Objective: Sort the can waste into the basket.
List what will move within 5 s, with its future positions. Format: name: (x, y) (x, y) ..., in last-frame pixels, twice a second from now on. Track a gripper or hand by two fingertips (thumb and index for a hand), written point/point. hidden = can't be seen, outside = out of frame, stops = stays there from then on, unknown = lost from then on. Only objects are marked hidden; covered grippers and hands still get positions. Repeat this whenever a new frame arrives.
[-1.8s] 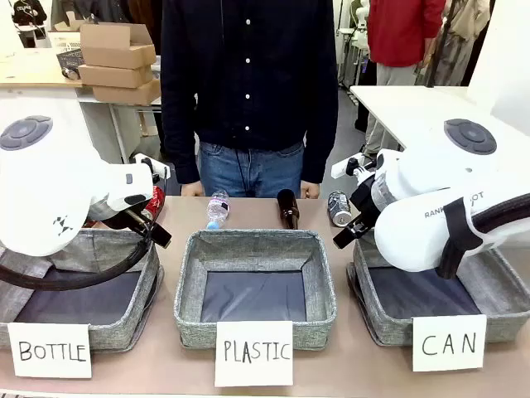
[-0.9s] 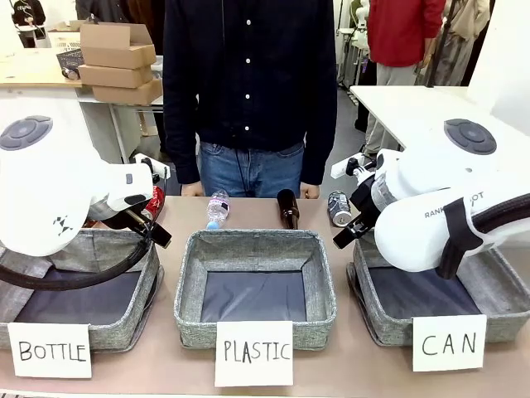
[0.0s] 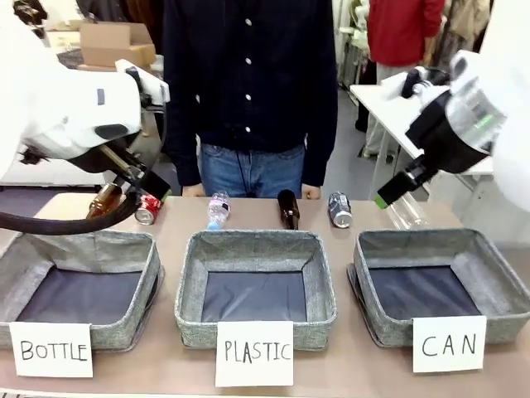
amber glass bottle: (101, 206) (101, 206) (101, 206) (101, 206) (110, 191) (186, 74) hidden (182, 112) (105, 253) (85, 289) (84, 289)
hand on the left: (202, 200)/(195, 208) (201, 200)/(194, 208) (200, 187)/(194, 197) (162, 167)/(153, 178) (128, 183)/(100, 187) (190, 82)/(174, 76) outside (184, 98)/(157, 148) (113, 241)/(90, 270) (136, 200)/(113, 207) (167, 191)/(152, 197)
hand on the right: (303, 199)/(310, 206) (302, 199)/(309, 206) (301, 199)/(308, 206) (301, 199)/(308, 206) (303, 198)/(309, 205) (303, 197)/(310, 203) (304, 197)/(310, 204) (306, 197)/(313, 203) (306, 197)/(313, 200) (300, 197)/(307, 199) (291, 195)/(298, 199)
robot's left gripper: (164, 195)/(128, 169) (179, 202)/(154, 182) (84, 139)/(99, 153) (58, 111)/(81, 135) stops
robot's right gripper: (411, 179)/(377, 201) (416, 187)/(382, 191) (462, 147)/(464, 108) (471, 136)/(480, 91) (473, 140)/(480, 94) (389, 175)/(359, 162) (409, 187)/(375, 181) (383, 193)/(352, 188) (359, 208)/(330, 206) (348, 210)/(330, 209) (346, 212)/(330, 211)

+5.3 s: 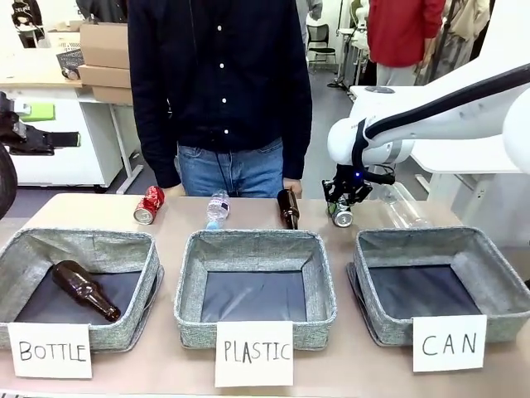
small plastic bottle with blue cap: (217, 211) (217, 211) (217, 211) (233, 135) (253, 40) hidden (256, 2) (250, 100) (244, 198) (238, 296) (238, 296)
black Pepsi can: (340, 209) (383, 207) (427, 205) (438, 220) (441, 239) (398, 285) stops
hand on the left: (182, 199)/(173, 206) (203, 189)/(190, 198) (224, 179)/(208, 189) (233, 115)/(220, 112) (238, 37)/(230, 18) outside (246, 12)/(235, 0) (237, 74)/(227, 69) (229, 136)/(219, 138) (220, 197)/(211, 206) (196, 199)/(187, 207)
hand on the right: (285, 194)/(292, 200) (290, 196)/(297, 200) (295, 198)/(301, 201) (298, 198)/(304, 201) (299, 197)/(306, 201) (300, 197)/(307, 202) (302, 197)/(309, 201) (301, 197)/(307, 202) (299, 198)/(306, 203) (297, 198)/(304, 204) (283, 195)/(291, 201)
robot's left gripper: (56, 114)/(80, 137) (56, 114)/(79, 137) (56, 113)/(79, 137) (56, 113)/(79, 137) (56, 113)/(79, 137) (56, 113)/(79, 137) (56, 113)/(79, 137) (56, 113)/(79, 137) (56, 114)/(79, 137) (56, 114)/(79, 137) (87, 111)/(86, 130)
robot's right gripper: (344, 212)/(331, 211) (348, 203)/(335, 203) (416, 190)/(402, 191) (446, 246)/(435, 247) (452, 232)/(427, 234) (451, 233)/(427, 235) (435, 208)/(420, 195) (435, 137)/(461, 95) (432, 152)/(449, 114) stops

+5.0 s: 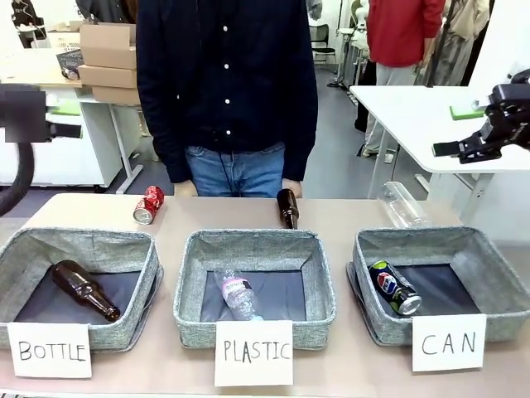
crushed red can: (149, 205) (149, 205) (149, 205) (149, 205) (149, 205) (149, 205) (151, 206) (148, 200) (140, 184) (105, 212) (112, 213)
small plastic bottle with blue cap: (238, 296) (238, 296) (238, 296) (238, 296) (238, 296) (238, 296) (238, 296) (238, 296) (238, 296) (223, 291) (223, 291)
large clear plastic bottle: (406, 211) (406, 211) (406, 211) (401, 210) (393, 207) hidden hidden (259, 48) (262, 277) (269, 285) (271, 286)
hand on the left: (196, 199)/(187, 207) (193, 199)/(185, 207) (200, 199)/(191, 207) (208, 199)/(200, 207) (209, 198)/(201, 207) (208, 198)/(199, 207) (206, 198)/(198, 207) (206, 198)/(198, 207) (204, 197)/(196, 206) (203, 197)/(196, 206) (200, 200)/(191, 208)
hand on the right: (283, 195)/(291, 201) (282, 194)/(290, 200) (318, 185)/(328, 190) (366, 179)/(388, 182) (354, 171)/(386, 173) (287, 49)/(303, 49) outside (269, 47)/(280, 44) (270, 247)/(278, 265) (283, 218)/(302, 238) (301, 176)/(311, 188)
robot's left gripper: (87, 111)/(86, 130) (150, 160)/(124, 164) (152, 179)/(124, 183) (159, 192)/(130, 195) (163, 197)/(133, 198) (164, 207)/(146, 207) (159, 212)/(149, 211) (157, 212)/(148, 211) (154, 195)/(145, 195) (118, 239)/(117, 239) (131, 233)/(130, 233)

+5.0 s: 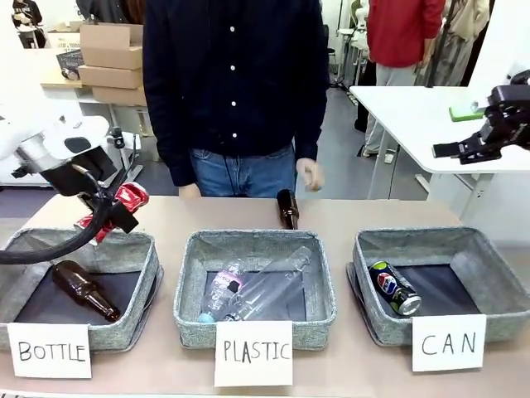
crushed red can: (112, 213) (250, 195) (405, 241) (431, 255) (425, 247) (424, 264) (439, 289) (449, 290) stops
dark brown glass bottle: (288, 210) (288, 210) (288, 210) (288, 210) (286, 201) (275, 126) (265, 18) hidden hidden hidden hidden
hand on the left: (200, 200)/(191, 208) outside (185, 199)/(177, 207) (195, 200)/(187, 208) (211, 200)/(203, 208) (210, 200)/(201, 208) (208, 200)/(199, 208) (207, 199)/(199, 208) (209, 199)/(200, 207) (217, 192)/(210, 201) (229, 182)/(224, 192)
hand on the right: (301, 176)/(311, 188) (287, 192)/(294, 199) (282, 189)/(289, 197) outside (277, 190)/(295, 206) (262, 135)/(280, 135) (253, 27)/(272, 21) outside outside outside outside
robot's left gripper: (131, 233)/(130, 233) (269, 204)/(269, 204) (426, 285)/(426, 285) (437, 277)/(437, 276) (428, 276)/(429, 250) (424, 274)/(424, 242) (418, 271)/(416, 237) (332, 236)/(324, 213) (277, 254)/(266, 238) (204, 149)/(192, 160) (107, 113)/(131, 140)
robot's right gripper: (436, 151)/(451, 114) outside outside outside outside outside outside outside outside (495, 161)/(522, 123) (420, 161)/(448, 103)

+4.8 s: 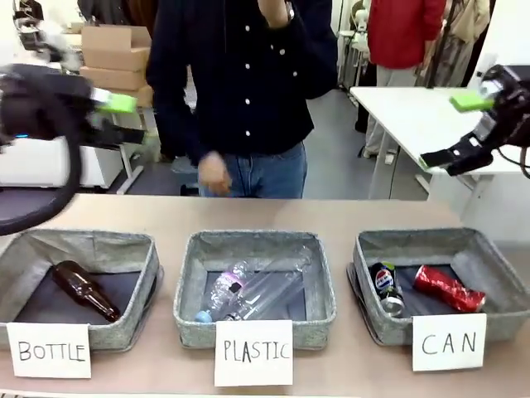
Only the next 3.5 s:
amber glass bottle: (84, 289) (84, 289) (84, 289) (83, 290) (78, 293) (62, 301) (53, 305) (55, 303)
dark brown glass bottle: hidden hidden hidden (195, 113) (128, 261) (107, 291) stops
hand on the left: (229, 182)/(224, 192) outside outside (192, 114)/(181, 136) (140, 253)/(111, 270) (127, 244)/(99, 260) (179, 203)/(166, 209) (186, 198)/(178, 204)
hand on the right: outside outside (284, 43)/(294, 40) (304, 197)/(311, 199) (298, 197)/(304, 198) (297, 197)/(302, 198) (292, 197)/(299, 200) (290, 197)/(297, 201)
robot's left gripper: (127, 108)/(145, 135) (139, 114)/(153, 140) stops

